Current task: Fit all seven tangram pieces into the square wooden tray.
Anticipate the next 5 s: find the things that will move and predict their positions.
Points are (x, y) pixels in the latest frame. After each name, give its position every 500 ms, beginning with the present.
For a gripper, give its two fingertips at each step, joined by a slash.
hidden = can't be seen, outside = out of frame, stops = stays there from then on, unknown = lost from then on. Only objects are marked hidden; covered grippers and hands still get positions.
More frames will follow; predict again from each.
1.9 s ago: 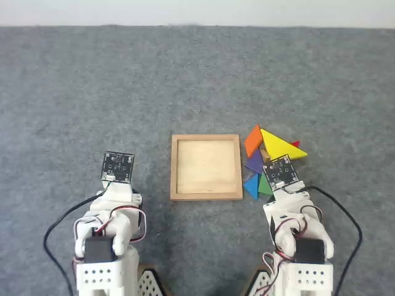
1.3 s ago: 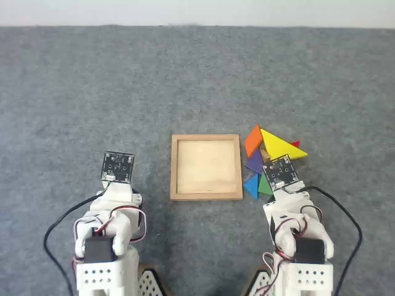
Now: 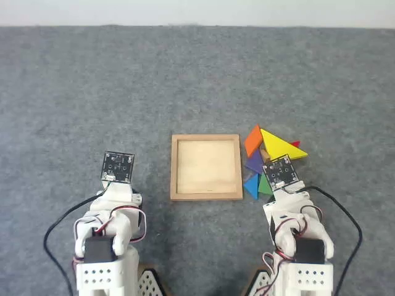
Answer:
large red triangle: (283, 157) (283, 157) (283, 157) (283, 157) (283, 157) (283, 157) (284, 158) (286, 160) (288, 162) (290, 164) (291, 166)
right gripper: (275, 191)/(281, 189) (279, 178)/(285, 175) (283, 165)/(289, 162) (287, 152)/(293, 148) (276, 154)/(285, 142) (272, 155)/(284, 140) (273, 157)/(286, 140) (275, 163)/(286, 143) (279, 164)/(288, 146) (288, 164)/(297, 153) (299, 166)/(310, 164)

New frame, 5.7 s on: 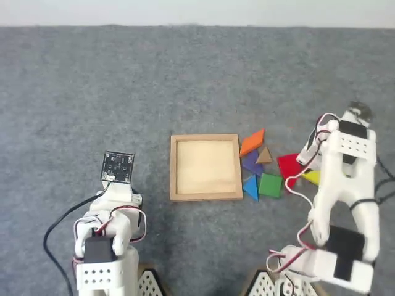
large yellow triangle: (322, 177) (324, 178) (325, 179) (325, 179) (322, 175) (320, 170) (319, 168) (320, 165) (319, 165) (302, 155) (213, 145)
right gripper: (315, 168)/(327, 179) (321, 168)/(330, 182) (327, 169)/(332, 185) (330, 168)/(333, 185) (324, 166)/(330, 181) (320, 163)/(328, 175) (320, 162)/(327, 172) (320, 161)/(325, 168) (317, 160)/(323, 165) (301, 149)/(307, 153) (210, 146)/(217, 144)

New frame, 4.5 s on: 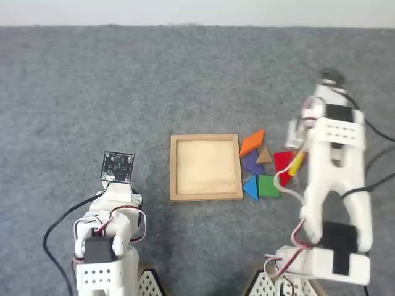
large yellow triangle: (302, 155) (213, 145) (190, 155) (183, 167) (190, 168) (193, 167) (193, 167) (186, 168) (181, 169) stops
right gripper: (301, 149)/(307, 153) (210, 146)/(217, 144) (186, 154)/(194, 154) (176, 162)/(188, 161) (184, 157)/(198, 156) (196, 155)/(208, 155) (208, 160)/(216, 159) (205, 165)/(212, 164) (216, 154)/(222, 153) (243, 151)/(251, 151) (269, 157)/(281, 160)

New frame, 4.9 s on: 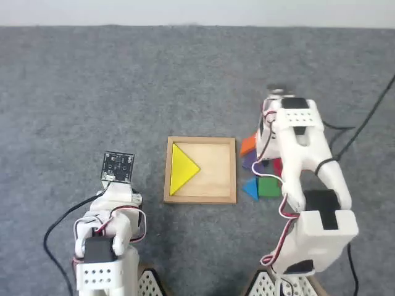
right gripper: (265, 159)/(275, 159) (275, 153)/(295, 161) (274, 154)/(297, 165) (273, 159)/(296, 170) (274, 152)/(296, 170) (274, 152)/(296, 170) (274, 153)/(296, 170) (274, 155)/(296, 169) (273, 155)/(295, 168) (273, 153)/(294, 167) (275, 148)/(295, 163)

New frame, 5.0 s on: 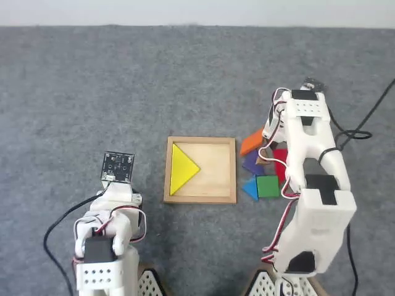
large red triangle: (287, 162) (287, 162) (287, 162) (287, 162) (287, 162) (286, 160) (270, 146) (257, 135) hidden hidden hidden
right gripper: (275, 148)/(295, 163) (273, 152)/(295, 165) (272, 155)/(294, 166) (272, 146)/(293, 163) (271, 152)/(293, 165) (272, 154)/(291, 163) (256, 141)/(276, 146) (243, 130)/(263, 131) (238, 128)/(255, 123) (232, 126)/(248, 116) (229, 124)/(242, 110)

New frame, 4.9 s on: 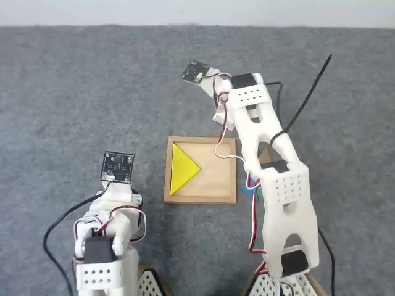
large red triangle: hidden hidden (233, 111) hidden hidden hidden (232, 119) (226, 126) (223, 125) (223, 125) (226, 127)
right gripper: (228, 125)/(242, 110) (231, 124)/(243, 109) (232, 124)/(243, 108) (226, 125)/(239, 108) (220, 125)/(236, 109) (216, 126)/(234, 109) (216, 127)/(233, 110) (213, 136)/(226, 116) (207, 133)/(222, 114) (207, 132)/(222, 114) (213, 132)/(226, 115)

